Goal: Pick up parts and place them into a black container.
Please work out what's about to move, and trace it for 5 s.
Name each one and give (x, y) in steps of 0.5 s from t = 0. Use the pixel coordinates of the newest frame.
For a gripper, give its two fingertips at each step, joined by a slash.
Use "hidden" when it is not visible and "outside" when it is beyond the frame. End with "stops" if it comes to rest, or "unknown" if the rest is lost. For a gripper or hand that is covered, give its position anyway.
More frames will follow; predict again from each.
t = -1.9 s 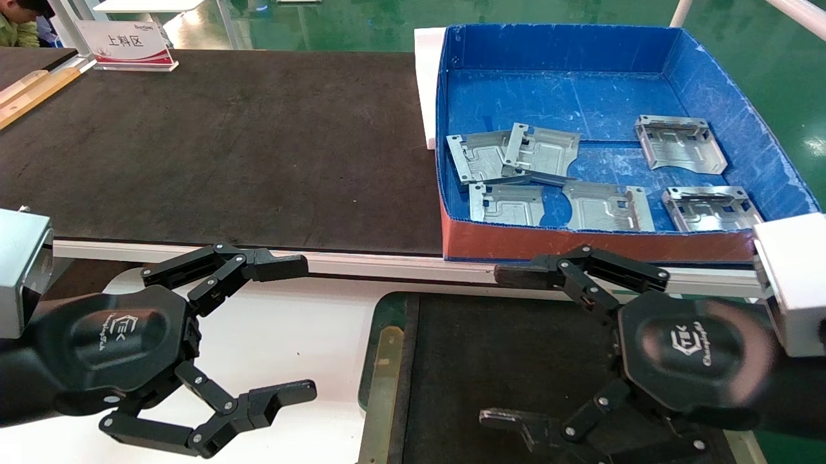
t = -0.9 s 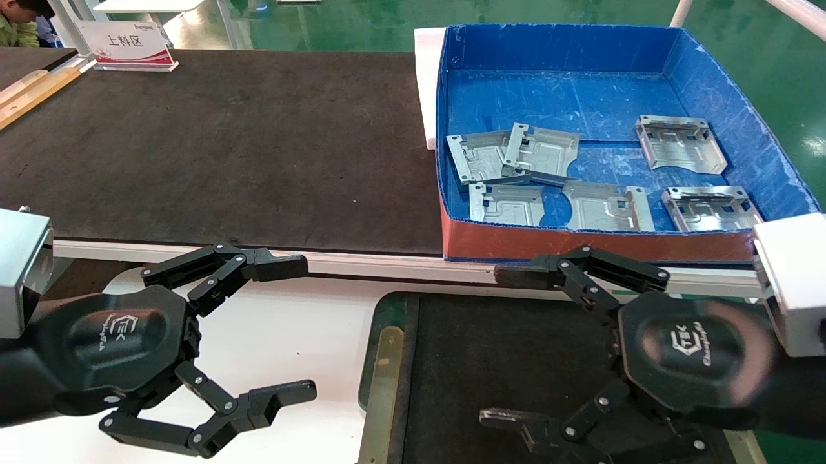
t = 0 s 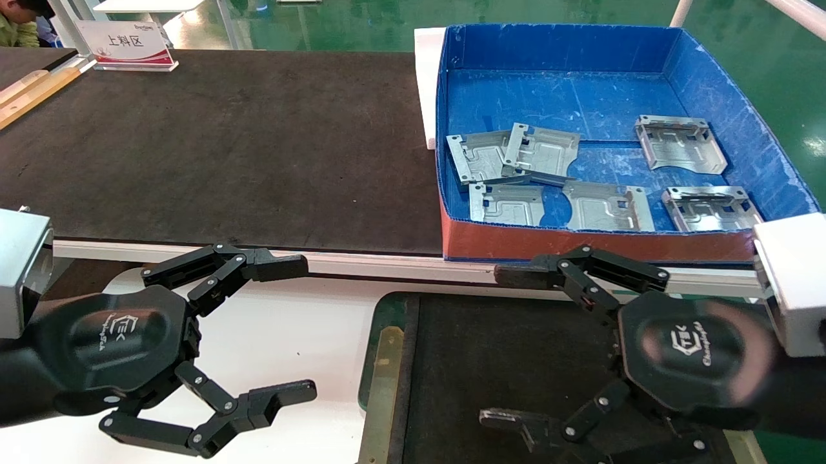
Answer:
robot's left gripper: (286, 373)/(283, 269) (286, 373)/(283, 269) (286, 373)/(283, 269) (292, 364)/(289, 274) (303, 343)/(300, 289) (307, 323)/(306, 305) (307, 316)/(307, 311) (307, 316)/(307, 311) (307, 316)/(307, 311) (307, 322)/(306, 306) (303, 341)/(300, 290)
robot's right gripper: (505, 409)/(509, 297) (505, 409)/(509, 297) (505, 409)/(509, 297) (505, 409)/(509, 297) (505, 409)/(509, 297) (505, 396)/(510, 289) (516, 266)/(533, 198) (559, 146)/(595, 107) (605, 99)/(652, 74) (631, 82)/(682, 67) (632, 106)/(682, 99)

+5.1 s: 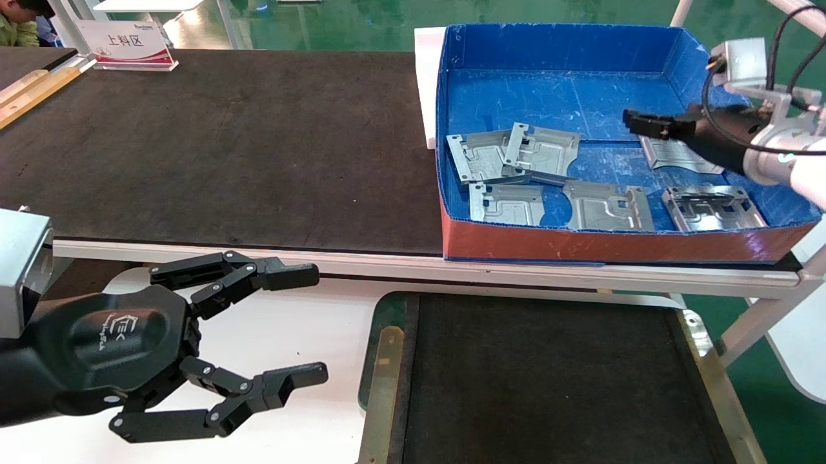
silver metal bracket: (680, 144) (680, 144) (680, 144) (680, 144) (680, 144) (675, 144) (676, 144) (681, 111) (652, 103) (601, 175) (549, 248)
robot's left gripper: (301, 346)/(298, 286) (290, 367)/(287, 273) (286, 373)/(283, 269) stops
robot's right gripper: (632, 111)/(681, 106) (627, 124)/(672, 128) (621, 137)/(665, 141) (622, 141)/(662, 144) (627, 142)/(651, 144) (637, 145)/(645, 145) (641, 140)/(643, 141) (647, 113)/(649, 112) (620, 118)/(622, 117) (581, 169)/(583, 167) (547, 244)/(547, 242)

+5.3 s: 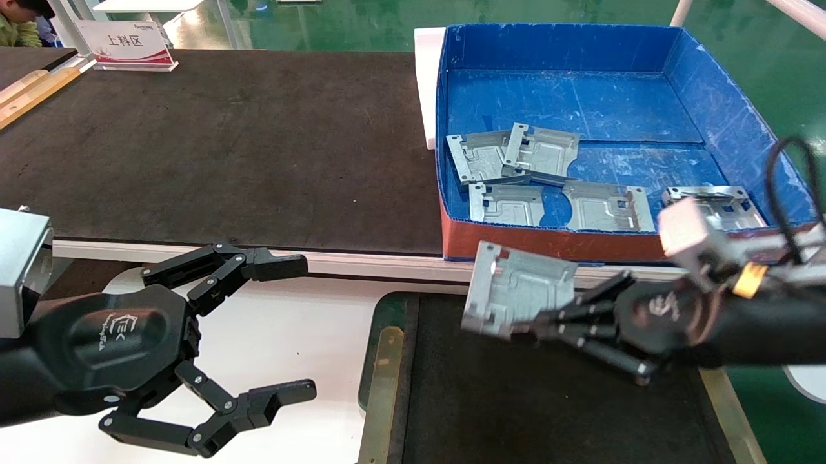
silver metal bracket: (519, 291) (507, 362) (495, 399) (487, 394) (472, 376) (469, 357) (460, 351) (451, 349) stops
robot's right gripper: (524, 326)/(524, 323) (511, 406)/(510, 402) (502, 449)/(502, 445) (490, 438)/(489, 434) (469, 416)/(469, 413) (464, 395)/(464, 392) (455, 380)/(455, 378) (445, 385)/(445, 383) (443, 384)/(443, 382) (441, 385)/(442, 379) (440, 390)/(438, 361)

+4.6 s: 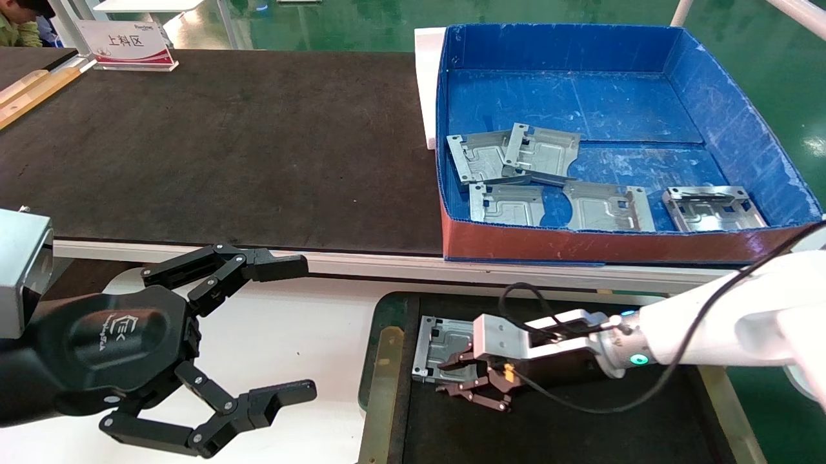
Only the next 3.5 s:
robot's right gripper: (440, 388)/(440, 379) (439, 387)/(436, 350) (439, 375)/(432, 302) (438, 382)/(431, 296) (436, 392)/(434, 298) (452, 397)/(453, 296) (482, 403)/(485, 295) (508, 412)/(512, 298)

